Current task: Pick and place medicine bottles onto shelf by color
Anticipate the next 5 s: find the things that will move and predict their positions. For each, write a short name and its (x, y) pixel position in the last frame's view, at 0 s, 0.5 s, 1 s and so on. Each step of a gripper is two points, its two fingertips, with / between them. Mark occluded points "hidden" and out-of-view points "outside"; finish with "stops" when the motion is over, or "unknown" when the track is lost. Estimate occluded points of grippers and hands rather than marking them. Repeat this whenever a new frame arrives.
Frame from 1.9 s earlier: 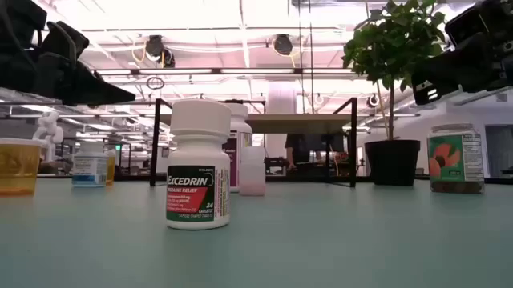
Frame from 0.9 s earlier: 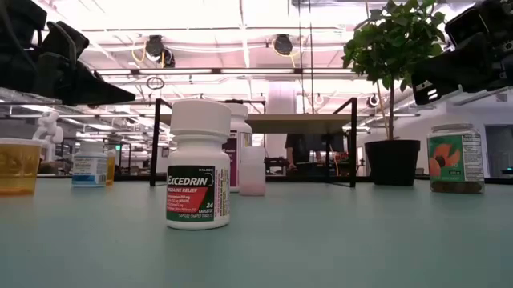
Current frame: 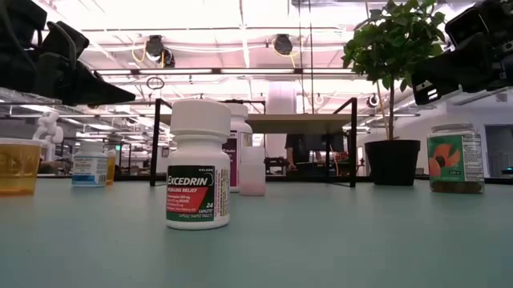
jar with green and orange label: (456, 153) (456, 153) (456, 153) (456, 153) (456, 153) (456, 153) (437, 140) (390, 108) (342, 77) (314, 64) (316, 78)
robot's left gripper: (136, 99)/(133, 98) (136, 99)/(133, 98) (136, 99)/(133, 98) (140, 66)/(138, 62) (137, 45)/(136, 39) (137, 44)/(136, 41) (139, 49)/(138, 45) (140, 73)/(140, 70) (140, 67)/(140, 65) (140, 77)/(140, 75) (140, 77)/(141, 76)
robot's right gripper: (418, 81)/(418, 81) (418, 81)/(418, 81) (415, 44)/(415, 44) (394, 24)/(391, 28) (392, 32)/(391, 43) (432, 75)/(427, 85) (438, 103)/(438, 107) (453, 125)/(450, 126) (385, 56)/(384, 67) (304, 38)/(303, 40) (320, 77)/(323, 79)

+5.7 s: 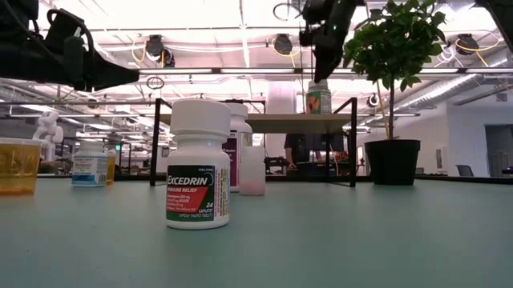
white bottle with purple label: (232, 148) (232, 148) (232, 148) (232, 148) (228, 147) (229, 148) (234, 140) (263, 100) (318, 77) (318, 89) (318, 91)
robot's left gripper: (140, 79)/(141, 77) (140, 79)/(141, 77) (140, 73)/(141, 72) stops
robot's right gripper: (316, 77)/(319, 79) (289, 29)/(292, 40) (233, 54)/(234, 68) (213, 94)/(225, 104) (212, 90)/(224, 98) (217, 100)/(231, 109) (223, 107)/(232, 114) (264, 41)/(267, 52) (313, 54)/(320, 57) (314, 73)/(322, 76) (311, 71)/(320, 75)

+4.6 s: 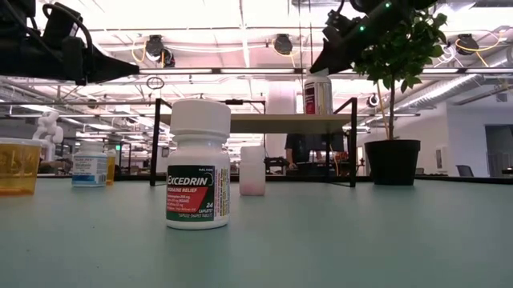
robot's left gripper: (140, 71)/(141, 70) (140, 71)/(141, 70) (140, 71)/(141, 70) (139, 73)/(141, 71) (129, 88)/(133, 83) (124, 117)/(134, 116) (131, 119)/(130, 105) (113, 25)/outside (48, 99)/(31, 89) outside outside
robot's right gripper: (314, 72)/(321, 75) (311, 67)/(320, 71) (307, 18)/(313, 27) (299, 1)/(301, 12) (296, 16)/(292, 31) (275, 63)/(276, 73) (275, 35)/(269, 59) (286, 6)/(273, 37) (273, 20)/(266, 39) (267, 11)/(261, 29) (268, 12)/(260, 31)

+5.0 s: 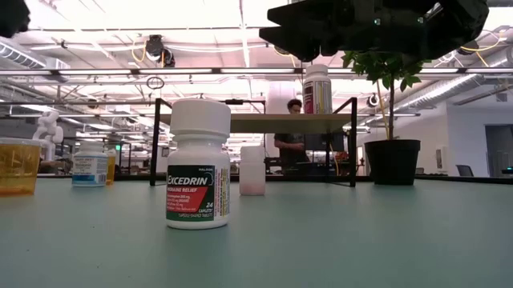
green caffeine bottle: hidden hidden hidden hidden hidden hidden hidden hidden hidden (2, 120) (123, 69)
robot's left gripper: outside outside outside outside outside outside outside outside outside outside (140, 65)/(135, 43)
robot's right gripper: (268, 12)/(260, 31) (268, 14)/(260, 33) (268, 16)/(260, 35) (268, 16)/(260, 35) (268, 19)/(260, 37) (268, 19)/(260, 37) (268, 20)/(260, 37) (268, 22)/(260, 38) (268, 21)/(260, 38) (241, 62)/(233, 78) (186, 45)/(183, 72)

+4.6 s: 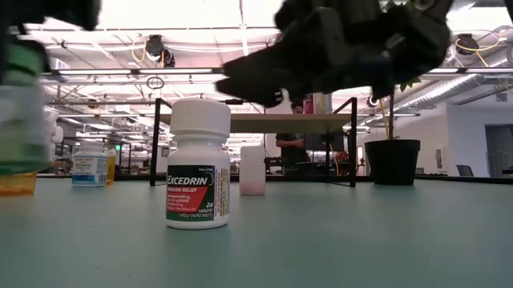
green caffeine bottle: (17, 110) (149, 59) (188, 45) (227, 31) (255, 17) (251, 25) (238, 52) (232, 63) (232, 64) (265, 61) (295, 67)
robot's left gripper: (21, 111)/(1, 86) (152, 62)/(148, 40) (187, 51)/(184, 28) (210, 31)/(205, 3) (250, 14)/outside (267, 29)/(268, 11) (242, 60)/(245, 54) (241, 76)/(244, 72) (239, 79)/(242, 75) (236, 86)/(245, 77) (234, 93)/(243, 84)
robot's right gripper: (221, 67)/(215, 85) (185, 50)/(184, 75) (185, 74)/(191, 90) (226, 39)/(223, 60) (242, 20)/(234, 43) (240, 30)/(233, 51) (268, 66)/(268, 81) (245, 9)/(245, 27) (226, 29)/(229, 43) (251, 19)/(253, 30) (299, 52)/(305, 55)

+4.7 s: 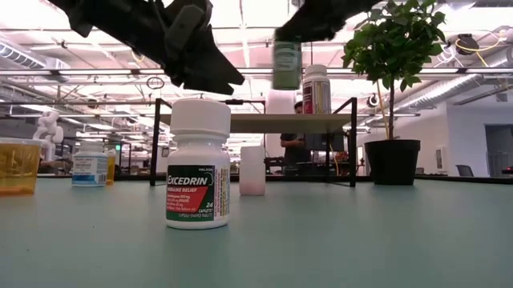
green caffeine bottle: (287, 59) (300, 72) (313, 84) (321, 91) stops
robot's left gripper: (234, 91)/(244, 82) (233, 94)/(242, 85) (233, 94)/(242, 86) (233, 94)/(242, 86) (233, 94)/(242, 86) (231, 98)/(239, 93) (230, 100)/(238, 96) (250, 72)/(247, 68) (266, 39)/(258, 32) (266, 43)/(259, 38) (266, 45)/(259, 39)
robot's right gripper: (279, 32)/(283, 38) (305, 66)/(311, 68) (308, 74)/(315, 76) (309, 72)/(318, 75) (307, 66)/(314, 66) (302, 56)/(305, 50) (305, 14)/(297, 23) (389, 27)/(367, 49) outside outside outside

